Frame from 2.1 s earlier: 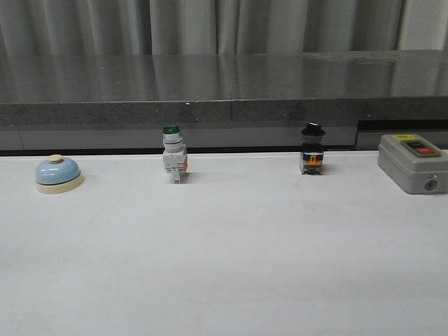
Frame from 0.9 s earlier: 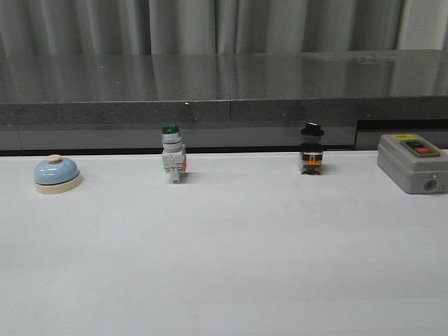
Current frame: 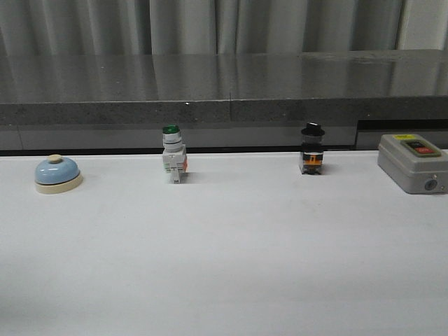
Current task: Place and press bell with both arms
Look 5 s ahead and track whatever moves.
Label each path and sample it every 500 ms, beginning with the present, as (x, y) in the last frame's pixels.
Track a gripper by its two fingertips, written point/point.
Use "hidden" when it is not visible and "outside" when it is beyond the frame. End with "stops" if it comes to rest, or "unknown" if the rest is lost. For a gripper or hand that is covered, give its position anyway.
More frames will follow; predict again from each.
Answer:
blue bell with cream base: (59, 175) (59, 175) (59, 175) (59, 175) (70, 169) (124, 139) (178, 109) (234, 102) (288, 174) (283, 207) (282, 209)
robot's left gripper: outside outside (4, 125)/(52, 121) (36, 170)/(79, 167) (45, 180)/(79, 178) (56, 141)/(85, 139) (124, 80)/(153, 79) (226, 96)/(258, 97) (275, 171)/(310, 180) (271, 204)/(307, 217) (268, 203)/(310, 217)

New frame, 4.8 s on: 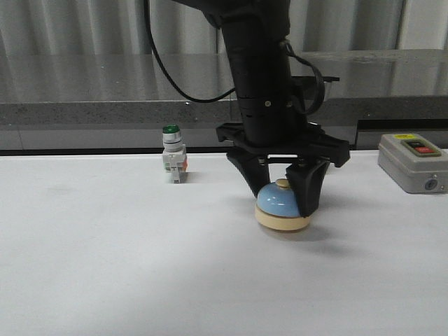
robot's left gripper: (271, 203)/(307, 216) (269, 189)/(313, 202) (268, 105)/(288, 107) (190, 6)/(208, 5) outside outside stops

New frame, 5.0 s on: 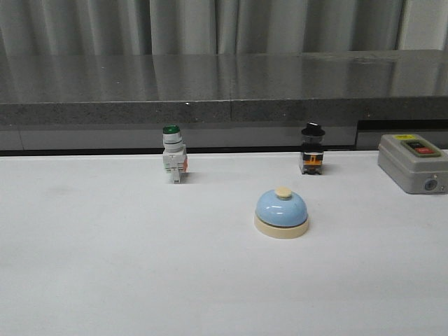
robot's right gripper: outside outside outside outside outside (318, 124)/(318, 124) (286, 180)/(286, 180) (284, 174)/(284, 174) (378, 118)/(378, 118) outside outside

